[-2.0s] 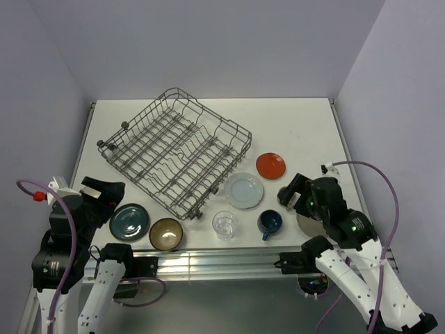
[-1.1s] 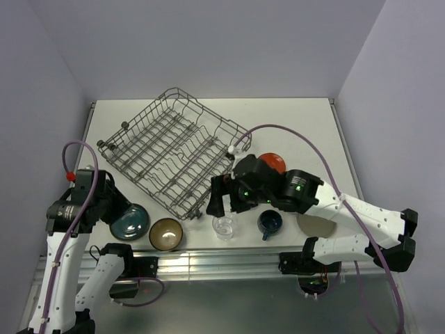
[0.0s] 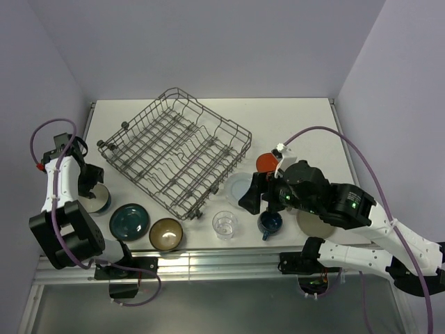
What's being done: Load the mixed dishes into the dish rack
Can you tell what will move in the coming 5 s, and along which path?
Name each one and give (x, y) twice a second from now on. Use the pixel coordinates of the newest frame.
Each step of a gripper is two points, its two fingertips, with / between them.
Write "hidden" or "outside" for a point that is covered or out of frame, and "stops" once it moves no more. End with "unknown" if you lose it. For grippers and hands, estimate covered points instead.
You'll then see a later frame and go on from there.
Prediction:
teal and white bowl: (95, 199) (95, 199) (94, 200) (91, 192) (88, 170) (120, 138) (131, 124) (136, 114) (141, 111) (146, 106) (146, 103)
robot's left gripper: (94, 197)/(101, 183) (95, 195)/(102, 181) (100, 194)/(103, 188) (97, 189)/(97, 189) (88, 161)/(88, 161) (120, 122)/(120, 122) (128, 120)/(128, 120) (131, 115)/(130, 115) (133, 109)/(133, 109) (141, 100)/(140, 100) (140, 103)/(140, 103)
robot's right gripper: (240, 201)/(262, 196) (250, 196)/(272, 193) (259, 196)/(281, 193) (259, 198)/(281, 194) (243, 197)/(265, 192) (215, 165)/(227, 175) (195, 123)/(189, 149) (163, 109)/(153, 136) (158, 106)/(147, 132) (161, 101)/(145, 126) (176, 122)/(164, 146)

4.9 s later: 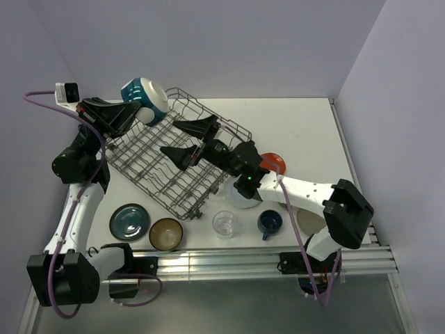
teal and white bowl: (145, 102) (150, 119) (159, 144) (166, 167) (168, 169) (168, 169) (168, 168) (170, 168) (174, 169) (190, 160) (209, 149)
robot's left gripper: (140, 102)/(139, 102) (134, 107)/(134, 107) (157, 130)/(157, 129) (166, 150)/(166, 150) (169, 151)/(168, 151) (168, 150)/(168, 150) (168, 149)/(168, 148) (168, 150)/(168, 150) (170, 157)/(169, 143) (162, 177)/(166, 152) (152, 186)/(161, 165)
robot's right gripper: (174, 122)/(162, 146) (179, 120)/(189, 136) (190, 165)/(207, 152) (177, 178)/(192, 161) (167, 175)/(188, 161) (163, 173)/(184, 159) (163, 174)/(180, 164) (164, 175)/(180, 165) (168, 178)/(184, 167) (177, 167)/(194, 158) (215, 153)/(232, 145)

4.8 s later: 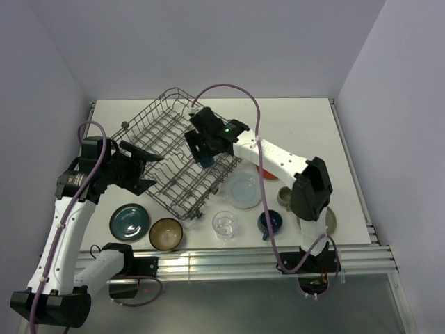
teal and white bowl: (202, 152) (216, 147) hidden (221, 158) stops
robot's left gripper: (155, 181)/(161, 158) (154, 194)/(163, 174) (153, 198)/(163, 179) (139, 206)/(152, 190) (138, 229)/(150, 217) (145, 232)/(155, 221) (154, 236)/(160, 221) (156, 234)/(160, 217) (155, 234)/(158, 217) (156, 232)/(159, 219) (158, 222)/(158, 221)
robot's right gripper: (197, 157)/(215, 149) (219, 145)/(235, 137) (218, 154)/(231, 144) (204, 162)/(221, 148) (199, 135)/(224, 125) (221, 131)/(250, 122) (232, 136)/(261, 128) (241, 134)/(270, 127) (242, 133)/(271, 126) (245, 134)/(274, 127) (249, 132)/(278, 126)

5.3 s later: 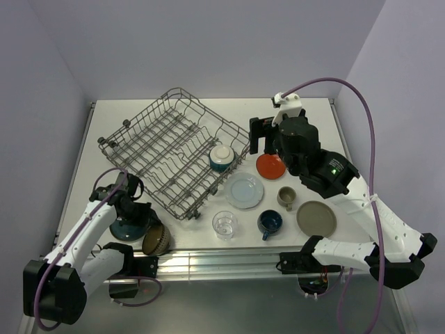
brown bowl: (156, 239) (153, 235) (151, 224) (152, 208) (157, 188) (159, 184) (159, 183) (158, 182) (157, 184) (157, 185) (165, 185)
robot's left gripper: (159, 223)/(159, 223) (153, 217)/(153, 217) (149, 216)/(149, 216) (150, 187)/(150, 187) (153, 169)/(153, 169) (155, 165)/(155, 165) (155, 164)/(155, 164) (155, 163)/(155, 163) (154, 164)/(154, 164) (154, 165)/(154, 165) (157, 179)/(158, 155)
robot's right gripper: (251, 133)/(280, 127) (233, 146)/(259, 137) (203, 186)/(223, 172) (187, 192)/(205, 178) (167, 192)/(182, 180) (161, 191)/(177, 182) (160, 188)/(177, 177) (161, 187)/(178, 176) (159, 189)/(173, 180) (161, 189)/(172, 182) (167, 190)/(180, 183)

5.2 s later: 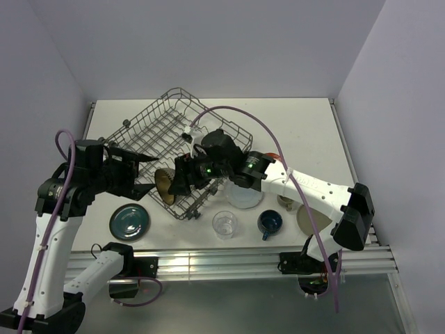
brown bowl: (168, 186) (185, 171) (190, 169) (189, 182) (190, 186) stops
dark blue mug: (270, 223) (270, 223) (270, 223) (270, 223) (270, 223) (270, 223) (270, 223) (270, 223) (270, 223) (269, 223) (268, 213)
robot's left gripper: (155, 183)/(157, 158) (144, 191)/(149, 168) (145, 197)/(151, 176) (145, 198)/(151, 177) (145, 199)/(152, 178) (157, 192)/(167, 176) (228, 185)/(243, 179) (247, 198)/(258, 197) (248, 210)/(261, 212) (253, 216)/(262, 218) (257, 217)/(257, 217)
robot's right gripper: (169, 190)/(183, 182) (183, 179)/(199, 168) (193, 174)/(207, 161) (189, 183)/(201, 169) (185, 187)/(202, 169) (247, 166)/(272, 164) (275, 189)/(298, 197) (303, 164)/(326, 176) (315, 159)/(337, 172) stops

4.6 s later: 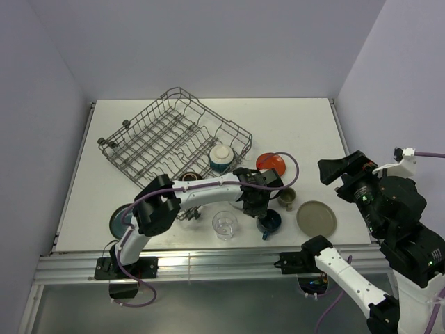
dark blue mug: (268, 223) (268, 211) (253, 138) (240, 135) (234, 125) (234, 126) (228, 127) (216, 127) (200, 146) (197, 155) (198, 161)
robot's left gripper: (255, 217)/(261, 218) (257, 214)/(257, 214) (243, 141)/(244, 141) (233, 139)/(233, 139) (228, 130)/(228, 130) (230, 134)/(230, 134) (226, 133)/(226, 132) (179, 158)/(192, 140) (152, 166)/(169, 150) (152, 169)/(169, 156) (149, 171)/(167, 158)
robot's right gripper: (321, 159)/(343, 173) (314, 159)/(337, 171) (273, 159)/(293, 166) (247, 155)/(252, 163) (244, 150)/(246, 156) (239, 140)/(240, 144) (232, 141)/(232, 143) (222, 141)/(223, 143) (200, 156)/(202, 156) (205, 165)/(208, 164) (203, 169)/(206, 168)

